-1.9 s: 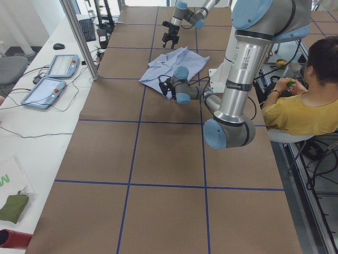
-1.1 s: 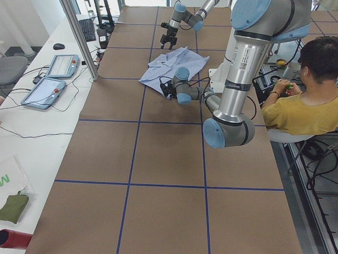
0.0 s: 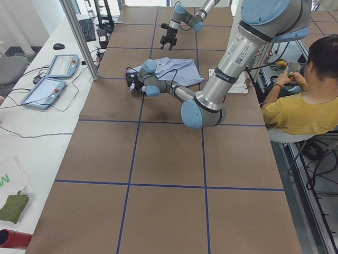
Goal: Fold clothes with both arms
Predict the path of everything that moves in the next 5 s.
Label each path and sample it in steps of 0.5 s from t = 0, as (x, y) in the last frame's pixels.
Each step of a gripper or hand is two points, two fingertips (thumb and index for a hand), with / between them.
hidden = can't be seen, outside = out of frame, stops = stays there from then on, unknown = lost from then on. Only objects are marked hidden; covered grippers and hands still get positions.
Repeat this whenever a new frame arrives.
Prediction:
light blue shirt: (166, 74) (163, 75) (160, 77) (158, 78) stops
hand on the left: (290, 79)/(288, 71) (291, 79)/(289, 71) (291, 78)/(289, 72) (291, 78)/(290, 72) (290, 78)/(288, 73) (289, 77)/(287, 72) (288, 75)/(286, 70) (287, 73)/(285, 69) (287, 71)/(286, 67) stops
hand on the right: (292, 78)/(290, 74) (293, 78)/(290, 74) (293, 78)/(291, 74) (294, 78)/(291, 74) (291, 79)/(291, 74) (287, 84)/(287, 80) (283, 89)/(282, 85) (279, 95)/(277, 91) (277, 96)/(276, 93) stops
robot's left gripper: (135, 90)/(135, 90) (122, 88)/(122, 88) (123, 95)/(123, 86) (129, 98)/(128, 89) stops
robot's right gripper: (162, 50)/(169, 51) (162, 50)/(170, 51) (167, 57)/(174, 57) (178, 69)/(181, 64) (184, 71)/(183, 63) (183, 67)/(181, 59) (183, 57)/(182, 49) (180, 58)/(179, 50) (173, 65)/(172, 56) (170, 69)/(169, 61) (164, 62)/(163, 54)

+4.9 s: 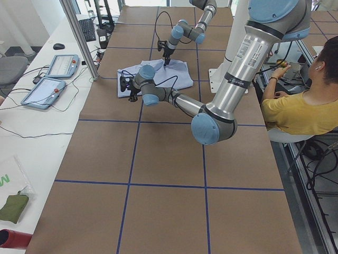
hand on the right: (277, 96)/(275, 94) (277, 96)/(275, 94) (277, 96)/(275, 94) (277, 92)/(276, 88) (279, 83)/(278, 78) (281, 80)/(281, 75) (281, 80)/(281, 75) (280, 87)/(279, 83) (278, 94)/(277, 90) stops
robot's left gripper: (130, 100)/(129, 90) (130, 99)/(129, 90) (130, 99)/(129, 89) (135, 97)/(134, 87) (138, 91)/(137, 81) (139, 88)/(138, 77) (139, 87)/(139, 76) (142, 89)/(142, 79) (143, 94)/(142, 83) (145, 97)/(143, 86) (146, 98)/(144, 87)
robot's right gripper: (165, 65)/(164, 57) (167, 54)/(166, 46) (168, 52)/(167, 44) (156, 61)/(156, 52) (150, 62)/(149, 54) (145, 60)/(145, 52) (142, 56)/(142, 49) (141, 58)/(141, 51) (145, 64)/(144, 57) (152, 71)/(151, 64) (152, 71)/(150, 63)

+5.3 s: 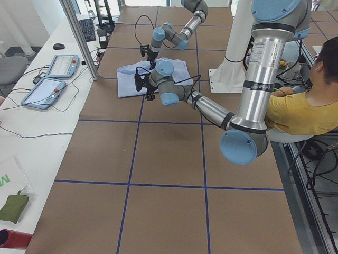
hand on the right: (279, 92)/(278, 89) (280, 91)/(278, 88) (280, 91)/(278, 87) (281, 90)/(279, 87) (281, 90)/(279, 87) (281, 90)/(280, 87) (283, 89)/(281, 86) (290, 85)/(290, 81) (297, 80)/(298, 75) outside outside
robot's right gripper: (151, 70)/(148, 61) (146, 62)/(143, 54) (146, 53)/(143, 45) (153, 53)/(153, 46) (165, 58)/(171, 55) (173, 60)/(180, 59) (178, 62)/(185, 60) (179, 62)/(186, 61) (180, 63)/(186, 61) (182, 63)/(184, 62) (183, 62)/(183, 62)

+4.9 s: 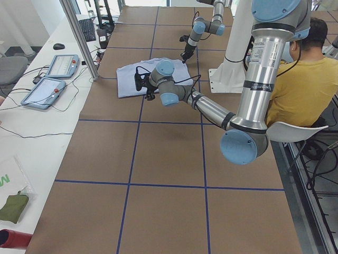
light blue shirt: (154, 77) (156, 76) (158, 75) (160, 75) (163, 74) (163, 74) (163, 74) (163, 74) (163, 74) (163, 74) (160, 73)
robot's left gripper: (146, 98)/(144, 87) (146, 97)/(144, 86) (155, 92)/(152, 81) (178, 87)/(172, 78) (194, 87)/(188, 80) (203, 88)/(197, 81) (204, 87)/(198, 81) (203, 88)/(198, 82) (202, 88)/(198, 84) (199, 83)/(199, 83) (196, 71)/(196, 71)
robot's right gripper: (183, 63)/(183, 63) (184, 61)/(184, 61) (191, 59)/(191, 59) (196, 60)/(196, 60) (196, 60)/(197, 60) (196, 60)/(197, 60) (196, 60)/(197, 60) (196, 60)/(197, 60) (196, 60)/(197, 60) (196, 60)/(196, 60) (192, 56)/(192, 56)

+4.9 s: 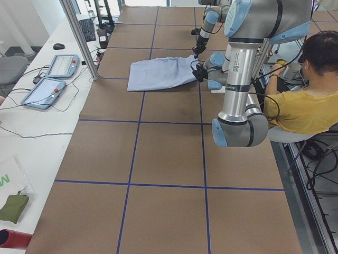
light blue shirt: (162, 73) (156, 74) (149, 75) (145, 74) (141, 74) stops
robot's left gripper: (199, 75)/(198, 75) (181, 67)/(181, 67) (152, 68)/(152, 68) (129, 74)/(129, 73) (123, 78)/(123, 78) (121, 81)/(118, 77) (124, 84)/(118, 72) (127, 94)/(127, 81) (124, 116)/(130, 104) (116, 154)/(128, 142) (117, 182)/(130, 167)
robot's right gripper: (195, 58)/(195, 58) (180, 50)/(180, 50) (157, 45)/(157, 45) (134, 54)/(134, 54) (131, 57)/(131, 57) (125, 58)/(129, 57) (121, 51)/(129, 50) (129, 39)/(135, 35) (137, 17)/(140, 13) (148, 2)/outside outside

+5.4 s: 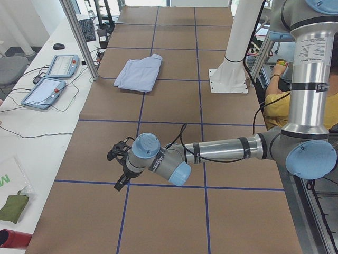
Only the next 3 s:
robot's left gripper: (120, 186)/(133, 171) (123, 182)/(134, 166) (124, 180)/(133, 163) (125, 176)/(134, 158) stops
robot's right gripper: outside (158, 1)/outside (159, 2)/outside (159, 5)/(160, 1) stops

